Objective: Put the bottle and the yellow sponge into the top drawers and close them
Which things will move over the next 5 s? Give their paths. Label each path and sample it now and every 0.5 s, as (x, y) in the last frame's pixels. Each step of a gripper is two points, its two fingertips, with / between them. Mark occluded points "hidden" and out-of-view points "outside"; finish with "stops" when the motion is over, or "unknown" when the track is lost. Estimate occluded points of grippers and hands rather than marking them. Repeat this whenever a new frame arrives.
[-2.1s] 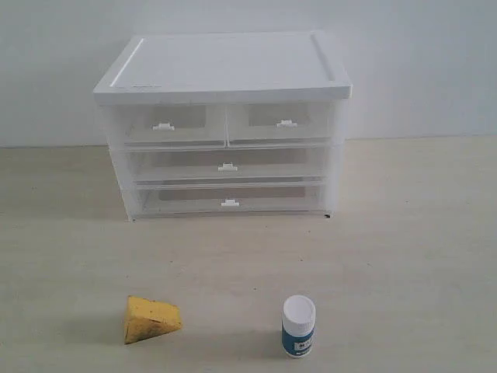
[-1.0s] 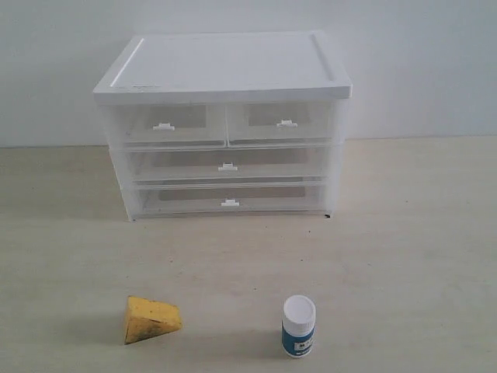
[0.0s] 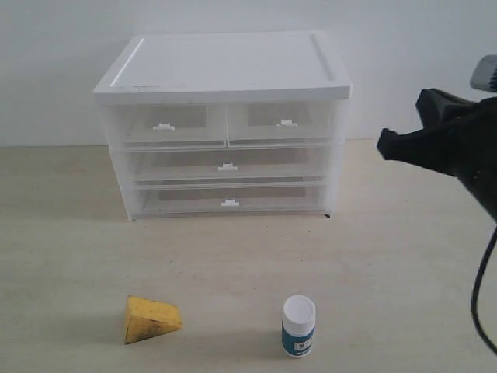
small clear plastic drawer: (279, 120) (279, 120) (279, 120) (279, 120) (279, 120) (279, 120) (279, 120) (283, 129) (288, 143) (291, 148) (291, 148)
robot's right gripper: (423, 96)/(423, 96) (333, 153)/(333, 153) (288, 142)/(289, 142) (252, 156)/(297, 152) (267, 141)/(311, 138) (261, 124)/(305, 119) (276, 121)/(296, 119) (276, 139)/(298, 136) (278, 163)/(301, 160) (247, 179)/(321, 169) (224, 228)/(281, 211)

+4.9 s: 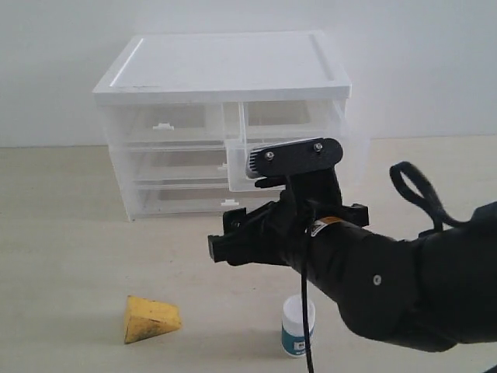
white bottle with teal label: (298, 326) (298, 326) (298, 326) hidden hidden hidden (297, 305) (290, 241) (283, 177) (280, 143) (276, 110)
robot's right gripper: (230, 215)/(291, 203) (218, 262)/(218, 261) (270, 296)/(270, 296) (293, 334)/(322, 261) (276, 356)/(305, 293) (280, 357)/(305, 300) (288, 338)/(298, 311) (287, 249)/(298, 217) (293, 123)/(315, 104) (295, 82)/(320, 86) (272, 88)/(294, 94)

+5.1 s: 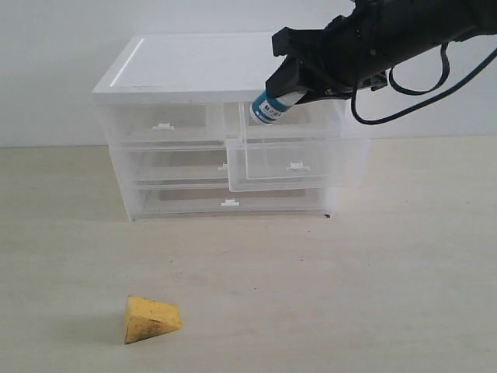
white bottle with teal label: (276, 103) (276, 127) (273, 133) (273, 139) (274, 141) (281, 151) (285, 157) stops
robot's right gripper: (270, 90)/(292, 96) (267, 111)/(291, 117) (268, 93)/(308, 98) (294, 70)/(296, 70) (270, 102)/(270, 102) (307, 115)/(307, 115) (332, 97)/(332, 97) (326, 150)/(326, 150) (297, 148)/(310, 111) (287, 145)/(296, 114) (284, 162)/(292, 132)

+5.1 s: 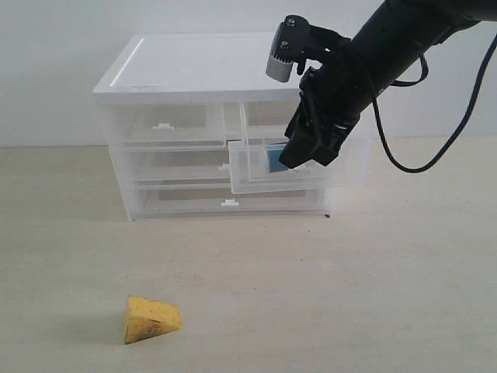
white bottle with teal label: (285, 157) (278, 141) (278, 134) (279, 132) (279, 132) (277, 125) (275, 118) stops
small clear plastic drawer: (293, 150) (287, 137) (285, 132) (286, 131) (286, 131) (283, 126) (279, 121) stops
robot's right gripper: (285, 163)/(291, 137) (283, 140)/(284, 135) (286, 129)/(294, 99) (285, 120)/(303, 96) (294, 139)/(294, 139) (299, 115)/(299, 115) (300, 121)/(300, 121) (427, 144)/(427, 144) outside outside outside

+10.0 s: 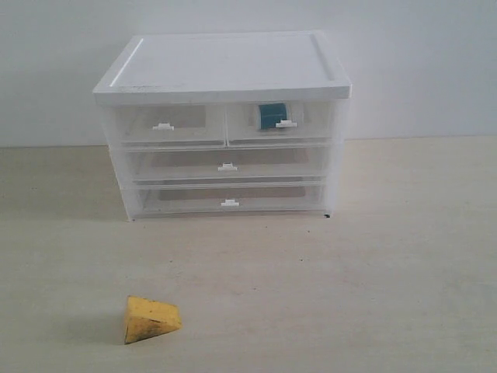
robot's left gripper: outside outside (57, 139)/(61, 140) (113, 163)/(116, 164) (148, 149)/(155, 150) (150, 127)/(181, 135) (118, 131)/(181, 144) (125, 136)/(186, 140) (130, 134)/(190, 139) (132, 124)/(188, 127) (126, 126)/(179, 129)

